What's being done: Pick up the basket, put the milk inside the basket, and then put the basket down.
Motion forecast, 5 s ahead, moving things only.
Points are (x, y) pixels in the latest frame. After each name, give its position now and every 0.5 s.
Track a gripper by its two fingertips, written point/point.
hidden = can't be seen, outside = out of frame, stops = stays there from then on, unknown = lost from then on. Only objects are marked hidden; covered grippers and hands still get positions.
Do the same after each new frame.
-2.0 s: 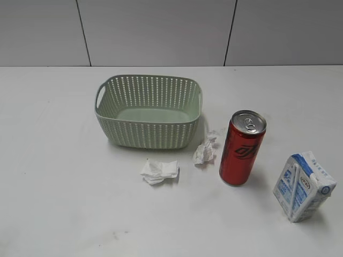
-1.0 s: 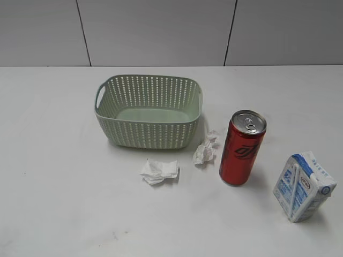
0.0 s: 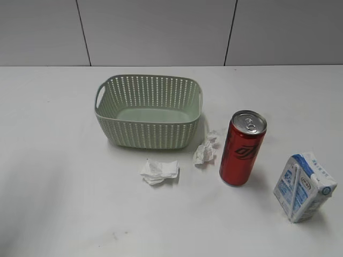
green plastic basket: (148, 111) (148, 111) (148, 111) (148, 111) (141, 102) (135, 93) (116, 106) (114, 147) (128, 183) (132, 193) (129, 195)
robot's left gripper: outside (31, 45)/(61, 49) (82, 81)/(107, 85) (90, 110)/(113, 114) (101, 111)/(106, 112) (92, 89)/(93, 89) (65, 107)/(65, 107) (42, 164)/(42, 164) (74, 194)/(74, 194) (75, 195)/(75, 195) (71, 195)/(71, 195)

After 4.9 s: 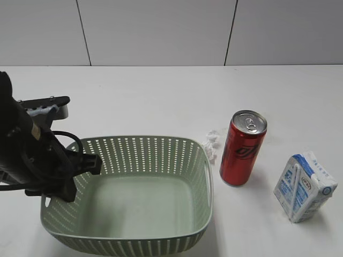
robot's right gripper: outside (323, 167)/outside (324, 165)/(325, 165) outside outside outside outside outside outside (310, 172)/(338, 161) (295, 203)/(322, 192)

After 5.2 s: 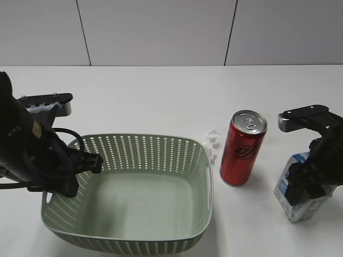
green plastic basket: (129, 194) (130, 194) (131, 194) (135, 195) (135, 197) (134, 198) (127, 204) (124, 198) (119, 200) (117, 201) (115, 183)
blue and white milk carton: (304, 187) (311, 188) (328, 126) (315, 72) (233, 91) (171, 164) (157, 187) (158, 179) (153, 182) (153, 183) (150, 165)
robot's left gripper: (73, 191)/(73, 191) (73, 191)/(74, 191) (74, 191)/(75, 191) (78, 196)/(78, 196) (78, 196)/(78, 196) (78, 198)/(78, 198) (71, 202)/(71, 202) (66, 194)/(67, 194) (61, 195)/(61, 195) (58, 200)/(58, 200) (52, 191)/(53, 191)
robot's right gripper: (294, 205)/(318, 195) (304, 204)/(320, 198) (327, 144)/outside (340, 64)/outside (200, 122)/(218, 106) (159, 180)/(174, 164) (142, 192)/(168, 167) (136, 170)/(168, 143) (241, 84)/(275, 68) outside outside

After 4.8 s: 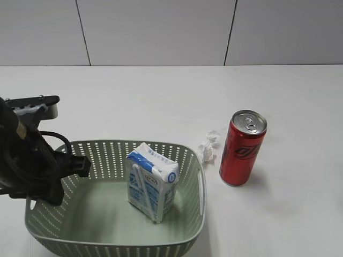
green plastic basket: (117, 201) (113, 157) (119, 123) (134, 99) (151, 100) (156, 109) stops
blue and white milk carton: (152, 183) (146, 140) (147, 107) (158, 85) (170, 89) (173, 99) stops
robot's left gripper: (58, 199)/(58, 199) (56, 160)/(57, 160) (59, 120)/(59, 120) (85, 101)/(85, 101) (109, 97)/(109, 97) (113, 110)/(113, 109) (105, 108)/(126, 105) (48, 62)/(80, 57) outside outside outside

